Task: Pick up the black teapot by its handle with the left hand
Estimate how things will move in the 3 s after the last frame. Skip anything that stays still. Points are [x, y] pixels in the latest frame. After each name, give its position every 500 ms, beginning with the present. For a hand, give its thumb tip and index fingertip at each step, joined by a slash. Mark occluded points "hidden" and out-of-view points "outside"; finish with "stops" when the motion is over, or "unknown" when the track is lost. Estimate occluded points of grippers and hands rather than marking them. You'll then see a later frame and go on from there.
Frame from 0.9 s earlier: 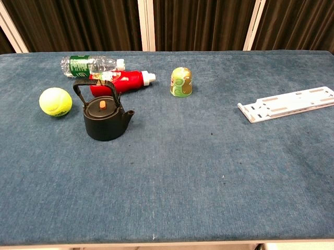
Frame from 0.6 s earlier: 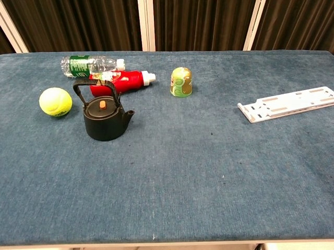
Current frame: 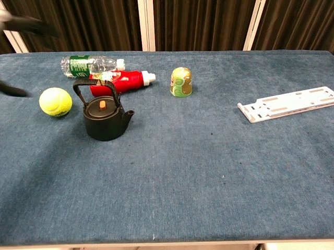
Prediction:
black teapot: [104, 112] [104, 112] [104, 112] [105, 114] [107, 116] [96, 119] [81, 93]
left robot hand: [27, 94]/[56, 34] [75, 108]/[93, 70] [99, 117]/[107, 91] [105, 125]/[102, 101] [110, 133]/[97, 106] [126, 109]/[93, 95] [111, 74]/[74, 63]

